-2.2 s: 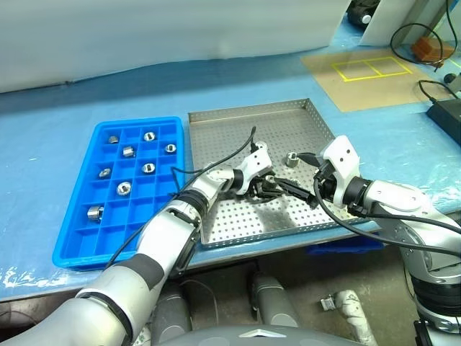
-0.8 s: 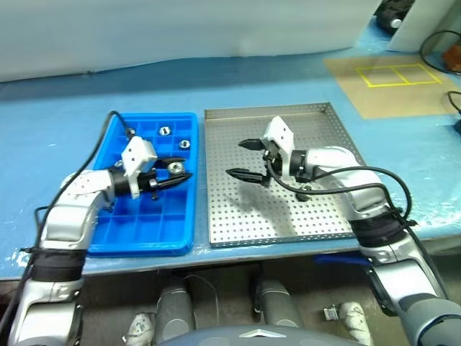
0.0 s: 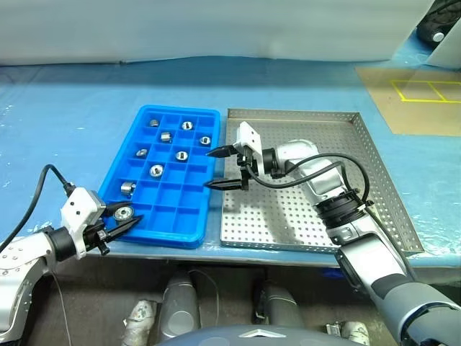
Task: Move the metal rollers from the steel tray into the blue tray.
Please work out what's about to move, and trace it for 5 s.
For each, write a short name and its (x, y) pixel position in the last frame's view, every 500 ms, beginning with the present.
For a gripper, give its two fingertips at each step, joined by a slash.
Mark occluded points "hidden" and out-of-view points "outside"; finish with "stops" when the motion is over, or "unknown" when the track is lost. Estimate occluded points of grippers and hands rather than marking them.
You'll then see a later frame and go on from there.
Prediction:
metal roller: (124, 214) (130, 213) (136, 213) (141, 215) hidden hidden hidden hidden (126, 224) (139, 214) (145, 210)
metal roller: hidden hidden (319, 202) (312, 198) (299, 191) (297, 189) (295, 188) (269, 174) (226, 167) (184, 178) (171, 188)
metal roller: hidden hidden hidden hidden (300, 162) (298, 162) (297, 161) (299, 162) hidden (332, 176) (332, 176)
metal roller: hidden hidden hidden hidden (270, 150) (266, 149) (266, 149) (267, 149) hidden (299, 157) (299, 157)
left gripper: (133, 203)/(143, 216) (136, 199)/(147, 214) (148, 180)/(161, 198) (196, 153)/(207, 175) (251, 162)/(255, 186) (255, 172)/(258, 195) (249, 174)/(252, 197) (220, 168)/(225, 190) (180, 160)/(189, 183) (139, 170)/(155, 190) (144, 162)/(161, 182)
right gripper: (205, 154)/(203, 185) (205, 159)/(205, 191) (209, 158)/(209, 189) (237, 153)/(229, 183) (283, 168)/(267, 192) (303, 180)/(283, 197) (298, 180)/(284, 191) (268, 167)/(258, 178) (223, 159)/(216, 174) (181, 170)/(176, 186) (181, 158)/(175, 178)

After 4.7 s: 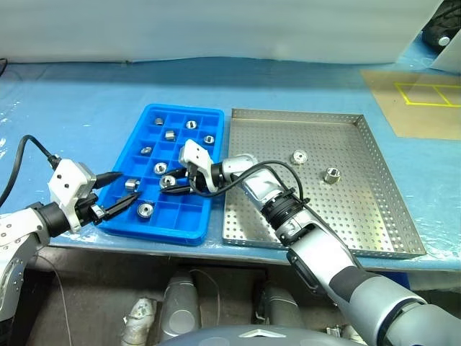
metal roller: (145, 210) (145, 210) hidden hidden hidden (122, 227) (127, 223) (139, 214) (139, 215) (131, 220) (125, 225)
metal roller: (168, 182) (173, 191) (156, 200) (149, 204) (149, 203) (149, 203) (155, 200) (167, 194) (166, 195) (158, 198) (151, 201)
metal roller: (332, 176) (332, 176) (311, 167) hidden (301, 162) (282, 156) (214, 144) (193, 172) (191, 177) (186, 176) (181, 177)
metal roller: (299, 157) (299, 157) (278, 152) (268, 150) (269, 150) (268, 150) hidden (278, 151) (279, 151) hidden (261, 148)
left gripper: (123, 174)/(141, 192) (159, 154)/(174, 174) (218, 150)/(226, 172) (236, 156)/(241, 178) (229, 160)/(235, 182) (207, 157)/(215, 179) (156, 153)/(168, 174) (138, 169)/(153, 188) (151, 163)/(166, 183) (198, 148)/(209, 169) (222, 145)/(230, 167)
right gripper: (164, 174)/(160, 190) (192, 147)/(185, 169) (270, 132)/(254, 147) (297, 144)/(279, 155) (301, 156)/(286, 165) (281, 150)/(270, 159) (209, 137)/(201, 152) (189, 160)/(184, 179) (196, 152)/(189, 171) (243, 132)/(229, 145) (266, 130)/(251, 139)

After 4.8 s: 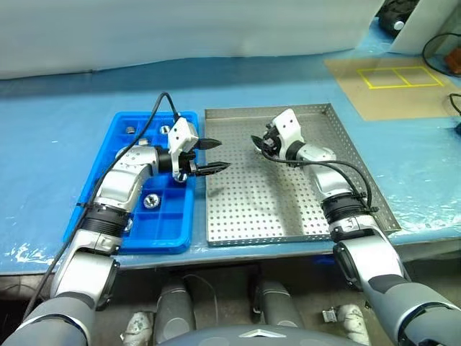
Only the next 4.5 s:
metal roller: (125, 225) hidden hidden (122, 226) (126, 223) (142, 213) (151, 208) (152, 208) (137, 216) hidden
metal roller: (151, 201) (152, 201) (152, 200) (150, 202) (154, 200) (170, 194) (179, 190) (180, 189) (164, 196) (154, 200)
metal roller: (181, 177) hidden hidden (180, 177) (184, 177) hidden hidden (210, 172) (193, 174) (182, 176)
metal roller: (261, 148) (262, 148) (261, 149) (249, 144) (220, 155) (191, 186) (188, 206) (196, 214) (186, 220) (177, 223)
left gripper: (222, 143)/(230, 164) (222, 149)/(230, 171) (221, 155)/(230, 176) (208, 155)/(216, 177) (176, 166)/(185, 189) (147, 193)/(159, 219) (146, 195)/(159, 222) (156, 175)/(168, 202) (193, 148)/(204, 170) (214, 139)/(225, 157)
right gripper: (266, 125)/(251, 136) (265, 136)/(252, 145) (264, 143)/(253, 150) (251, 138)/(239, 147) (220, 147)/(212, 162) (190, 178)/(186, 199) (185, 182)/(184, 208) (192, 164)/(193, 194) (254, 136)/(240, 157) (293, 127)/(268, 141)

